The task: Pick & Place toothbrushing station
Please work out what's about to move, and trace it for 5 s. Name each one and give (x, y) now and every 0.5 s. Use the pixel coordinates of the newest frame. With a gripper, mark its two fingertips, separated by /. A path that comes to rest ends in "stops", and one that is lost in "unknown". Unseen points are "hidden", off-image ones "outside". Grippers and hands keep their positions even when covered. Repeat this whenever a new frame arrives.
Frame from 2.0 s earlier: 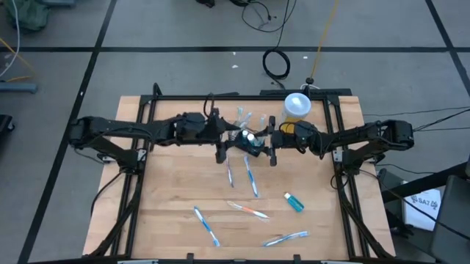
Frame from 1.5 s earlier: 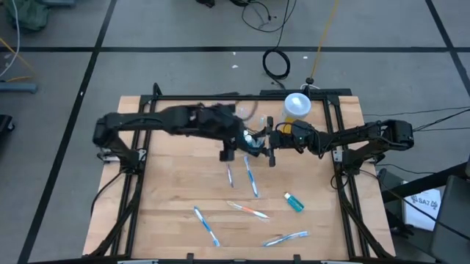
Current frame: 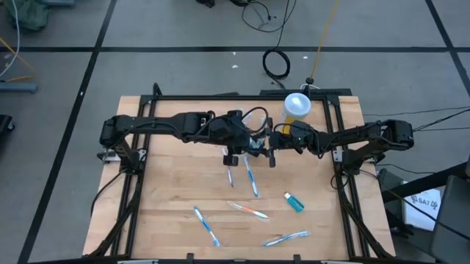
robot's left gripper: (249, 135)/(248, 144) (250, 135)/(249, 144) (250, 135)/(249, 144) (250, 136)/(249, 142) (249, 136)/(249, 142) (246, 137)/(246, 143) (243, 134)/(243, 139) (247, 131)/(247, 136) (248, 126)/(248, 130) (248, 127)/(249, 131) (249, 128)/(249, 134)
robot's right gripper: (248, 148)/(248, 139) (248, 148)/(248, 139) (248, 148)/(248, 139) (248, 148)/(248, 139) (248, 148)/(248, 139) (248, 145)/(248, 135) (252, 148)/(252, 134) (272, 148)/(272, 134) stops

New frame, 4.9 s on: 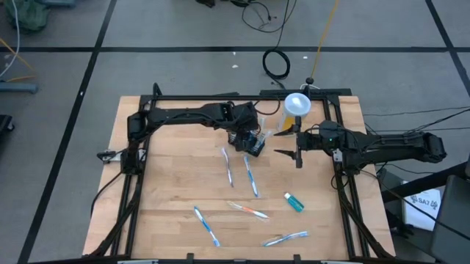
robot's left gripper: (249, 128)/(249, 134) (249, 128)/(249, 134) (249, 128)/(249, 134) (249, 128)/(249, 134) (251, 130)/(251, 136) (249, 129)/(249, 135) (248, 133)/(248, 139) (245, 142)/(245, 148) (241, 142)/(241, 149) (229, 130)/(228, 137) (226, 145)/(230, 149)

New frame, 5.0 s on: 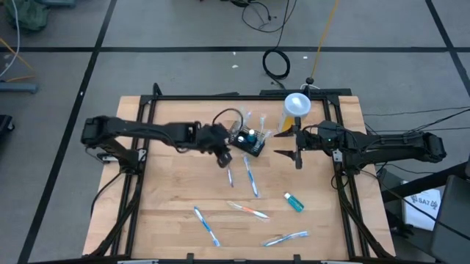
purple wrapped toothbrush: (228, 167) (228, 167) (228, 167) (225, 162) (223, 146) (224, 131) (233, 123) (237, 119) (238, 118) stops
robot's left gripper: (226, 145)/(230, 149) (216, 150)/(221, 150) (223, 156)/(228, 156) (224, 155)/(225, 155) (223, 154)/(223, 154) (226, 118)/(226, 118) (237, 107)/(237, 107) (235, 122)/(236, 122) (236, 113)/(237, 114) (236, 111)/(237, 111) (238, 109)/(238, 109)
robot's right gripper: (274, 150)/(274, 137) (274, 150)/(274, 136) (274, 150)/(274, 136) (274, 150)/(274, 136) (274, 151)/(274, 137) (274, 150)/(274, 136) (274, 150)/(274, 136) (274, 151)/(274, 137) (273, 149)/(273, 135) (273, 149)/(273, 135) (261, 145)/(262, 132)

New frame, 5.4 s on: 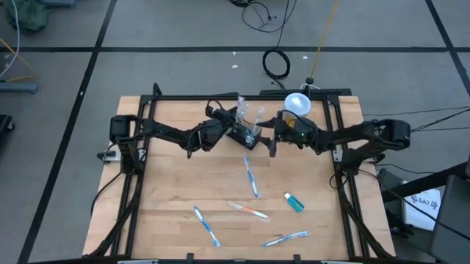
purple wrapped toothbrush: (236, 114) (235, 115) (233, 117) (232, 118) (233, 117) (233, 117) (231, 122) (229, 127) stops
robot's left gripper: (237, 107)/(237, 107) (237, 107)/(237, 108) (237, 107)/(238, 108) (235, 105)/(239, 109) (236, 100)/(241, 104) (238, 99)/(242, 103) (239, 99)/(241, 101) (240, 102)/(240, 103) (226, 105)/(231, 109) (225, 107)/(231, 110) (230, 111)/(232, 112)

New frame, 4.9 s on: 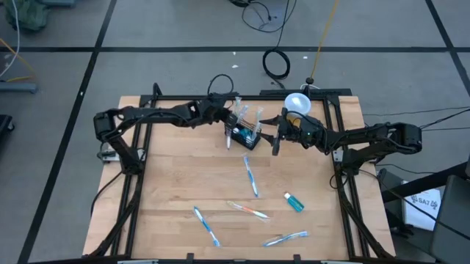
purple wrapped toothbrush: (228, 131) (228, 128) (231, 124) (231, 124) (231, 124) (231, 124) (231, 124) (231, 123) (231, 121) (231, 117) (232, 113)
robot's left gripper: (229, 110)/(232, 111) (233, 108)/(234, 108) (235, 104)/(235, 104) (232, 104)/(233, 104) (232, 104)/(233, 104) (233, 104)/(233, 104) (233, 104)/(233, 104) (233, 105)/(234, 105) (233, 100)/(233, 100) (235, 97)/(235, 97) (243, 98)/(243, 98)
robot's right gripper: (256, 132)/(259, 121) (256, 132)/(259, 122) (256, 132)/(259, 122) (256, 135)/(258, 125) (249, 142)/(251, 131) (251, 144)/(255, 133) (250, 137)/(256, 127) (248, 140)/(253, 130) stops

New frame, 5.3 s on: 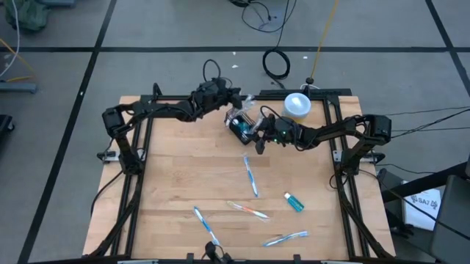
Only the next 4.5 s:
robot's left gripper: (240, 89)/(240, 89) (242, 82)/(242, 82) (245, 88)/(245, 88) (244, 87)/(244, 87) (243, 83)/(243, 83) (242, 84)/(242, 84) (230, 95)/(230, 95) (227, 103)/(227, 103) (226, 106)/(228, 107) (221, 106)/(226, 111)
robot's right gripper: (249, 139)/(253, 132) (250, 139)/(253, 132) (250, 136)/(253, 129) (251, 135)/(254, 128) (256, 130)/(260, 119) (257, 127)/(261, 117) (257, 126)/(260, 117) (257, 126)/(260, 117) (257, 128)/(261, 118) (257, 132)/(260, 123)

